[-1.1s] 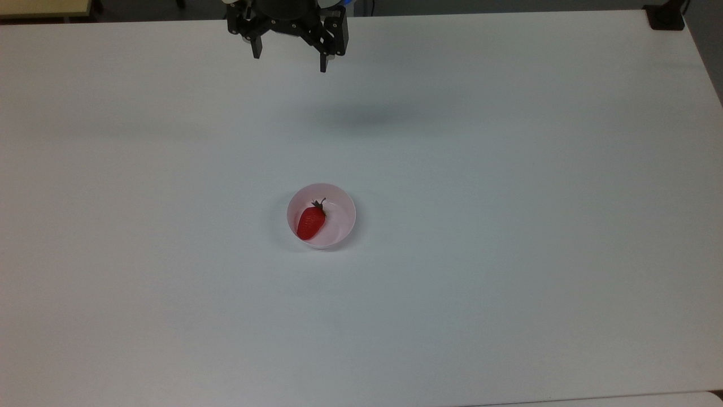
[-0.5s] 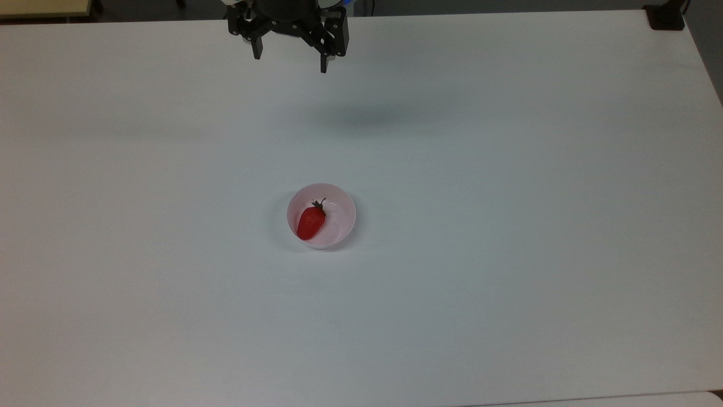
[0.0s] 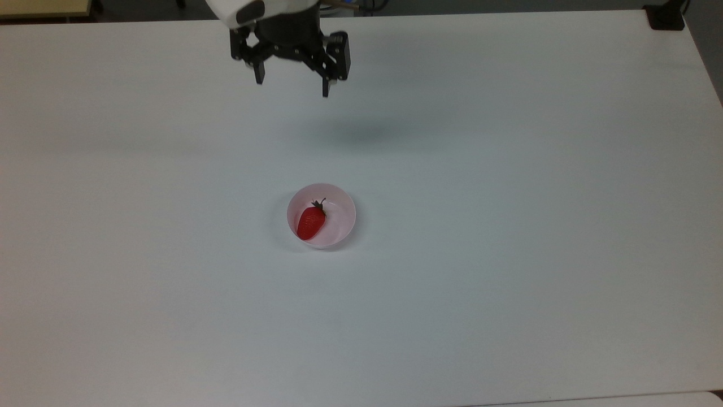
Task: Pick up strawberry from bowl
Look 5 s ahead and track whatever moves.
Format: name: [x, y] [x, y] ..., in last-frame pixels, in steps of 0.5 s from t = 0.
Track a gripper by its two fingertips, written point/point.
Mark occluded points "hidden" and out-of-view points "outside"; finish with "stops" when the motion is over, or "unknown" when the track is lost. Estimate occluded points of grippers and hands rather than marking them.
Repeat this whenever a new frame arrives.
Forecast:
red strawberry: [312, 220] [312, 220] [312, 220] [312, 220] [312, 221] [315, 224] [313, 222] [297, 210] [231, 200] [207, 215] [193, 202]
gripper: [264, 81]/[323, 92] [290, 135]/[342, 148] [308, 183]/[343, 204] [312, 209]/[336, 226] [310, 212]/[334, 229] [311, 214]/[334, 231] [313, 219]/[331, 231] [298, 197]/[320, 206] [211, 195]/[235, 197] [197, 209]/[223, 210] [189, 197]/[242, 201]

